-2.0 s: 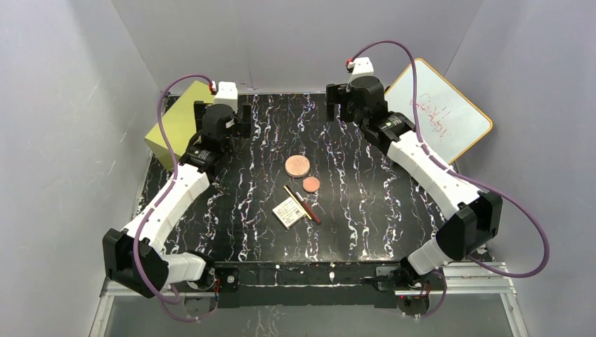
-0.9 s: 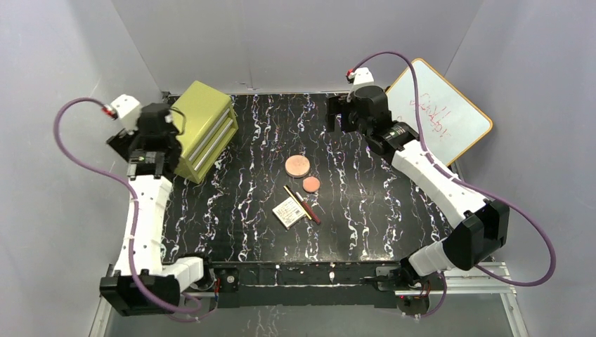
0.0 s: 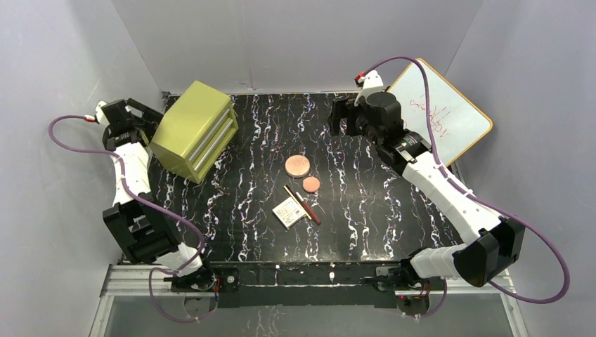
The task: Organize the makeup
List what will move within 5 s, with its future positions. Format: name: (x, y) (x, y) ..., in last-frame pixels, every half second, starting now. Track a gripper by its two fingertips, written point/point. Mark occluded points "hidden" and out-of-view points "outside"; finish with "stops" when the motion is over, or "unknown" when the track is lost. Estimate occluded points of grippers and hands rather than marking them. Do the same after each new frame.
olive green drawer box: (193, 131) (199, 125) (207, 117) (215, 109) (215, 109) (215, 109) (216, 110) (219, 113) (219, 113) (219, 113) (223, 120)
robot's left gripper: (149, 138)/(160, 115) (154, 127)/(166, 105) (185, 121)/(202, 103) (150, 49)/(174, 32) (176, 83)/(196, 71) (185, 78)/(205, 67) (194, 77)/(215, 70) (209, 75)/(230, 69) (205, 72)/(227, 65) (199, 76)/(220, 66) (199, 87)/(219, 76)
robot's right gripper: (328, 118)/(355, 113) (326, 122)/(353, 117) (324, 124)/(351, 119) (320, 127)/(345, 121) (320, 127)/(346, 122) (318, 129)/(343, 124) (311, 140)/(335, 135) (305, 145)/(327, 140) (300, 148)/(322, 143) (300, 149)/(322, 144) (298, 153)/(319, 148)

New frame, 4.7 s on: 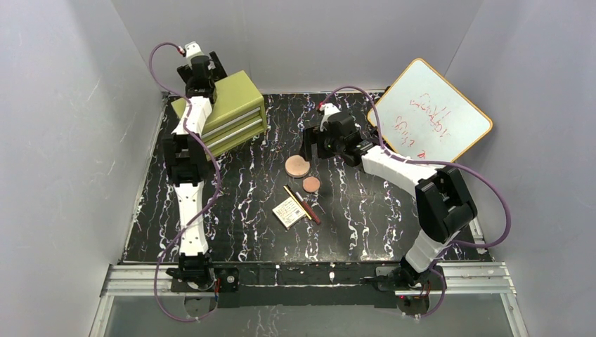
olive green drawer box: (220, 114) (227, 126) (234, 138) (239, 148) (239, 148) (239, 149) (239, 149) (237, 148) (237, 145) (239, 140) (247, 139)
robot's left gripper: (199, 78)/(219, 68) (198, 95)/(219, 83) (207, 111)/(227, 98) (204, 124)/(225, 110) (200, 128)/(221, 114) (198, 130)/(219, 116) (191, 137)/(211, 122) (188, 143)/(207, 126) (186, 145)/(204, 127) (184, 145)/(203, 128) (187, 144)/(208, 130)
robot's right gripper: (300, 152)/(321, 147) (293, 152)/(314, 148) (272, 150)/(282, 153) (271, 152)/(273, 157) (258, 154)/(260, 157) (256, 156)/(257, 158) (256, 156)/(256, 157) (257, 149)/(258, 151) (258, 141)/(258, 142) (262, 130)/(262, 131) (272, 124)/(272, 124)

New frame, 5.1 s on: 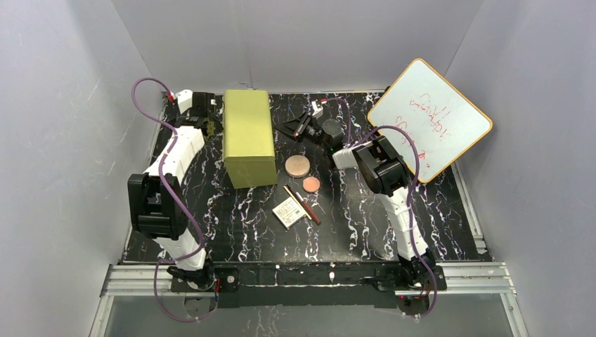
olive green drawer box: (250, 139) (250, 139) (250, 139) (247, 139) (235, 139) (223, 140) (223, 140) (221, 139) (220, 139) (222, 139) (228, 139)
robot's left gripper: (189, 143)/(211, 129) (189, 127)/(213, 114) (221, 119)/(243, 108) (230, 119)/(247, 108) (225, 105)/(240, 95) (222, 103)/(236, 94) (212, 111)/(229, 100) (208, 113)/(225, 102) (208, 115)/(225, 104) (208, 117)/(225, 105) (215, 121)/(230, 108)
robot's right gripper: (275, 126)/(275, 126) (273, 130)/(274, 133) (272, 129)/(273, 132) (270, 130)/(270, 131) (251, 137)/(251, 137) (236, 157)/(238, 159) (247, 145)/(248, 147) (245, 133)/(246, 135) (245, 131)/(246, 133) (248, 130)/(248, 130) (257, 132)/(257, 132)

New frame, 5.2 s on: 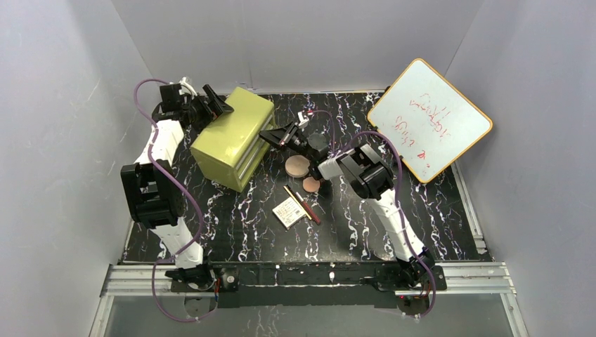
robot's right gripper: (261, 133)/(261, 133) (271, 137)/(271, 137) (283, 142)/(283, 142) (297, 154)/(298, 156) (287, 122)/(295, 125) (267, 114)/(280, 115) (270, 130)/(290, 127) (270, 130)/(291, 126) (269, 132)/(290, 128) (277, 136)/(299, 132) (279, 136)/(302, 132)

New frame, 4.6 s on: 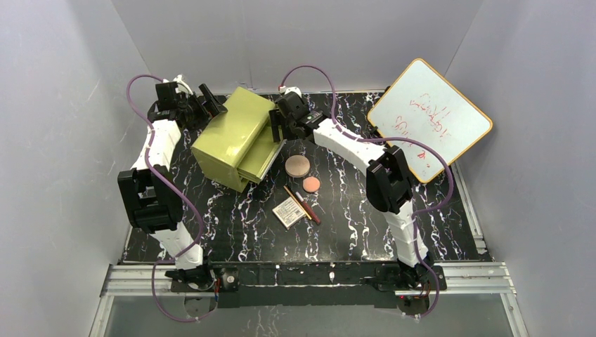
large round peach powder puff: (297, 166) (297, 166) (297, 166) (297, 166) (297, 166) (298, 165) (302, 151) (311, 117) (295, 126) (279, 135) (271, 140)
robot's left gripper: (208, 122)/(226, 109) (208, 122)/(225, 109) (208, 122)/(225, 110) (207, 123)/(224, 110) (205, 123)/(222, 110) (204, 124)/(220, 110) (198, 129)/(214, 115) (198, 131)/(214, 116) (196, 132)/(211, 117) stops
robot's right gripper: (278, 137)/(300, 133) (282, 135)/(304, 130) (305, 124)/(330, 118) (316, 157)/(327, 155) (306, 162)/(315, 160) (306, 161)/(307, 161) (315, 154)/(315, 154) (321, 112)/(321, 112) (297, 120)/(297, 120) (287, 129)/(287, 129) (276, 134)/(277, 133)

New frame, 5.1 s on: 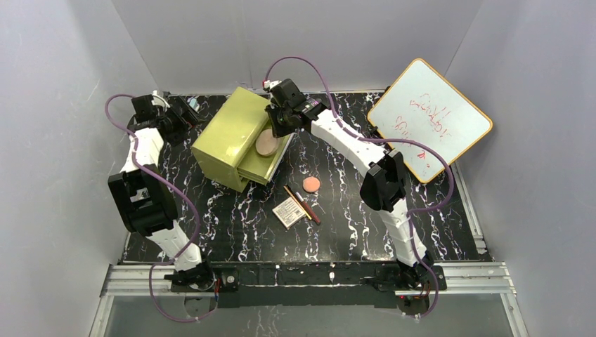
small round coral powder puff: (311, 184) (311, 184) (311, 184) (311, 184) (311, 184) (314, 175) (299, 139) (279, 136) (266, 143) stops
robot's right gripper: (273, 134)/(276, 133) (277, 131)/(285, 128) (314, 150)/(322, 148) (314, 175)/(321, 173) (312, 181)/(317, 180) (318, 177)/(318, 177) (305, 125)/(305, 125) (281, 135)/(281, 135) (264, 140)/(274, 136) (301, 151)/(312, 146) (285, 201)/(307, 187)

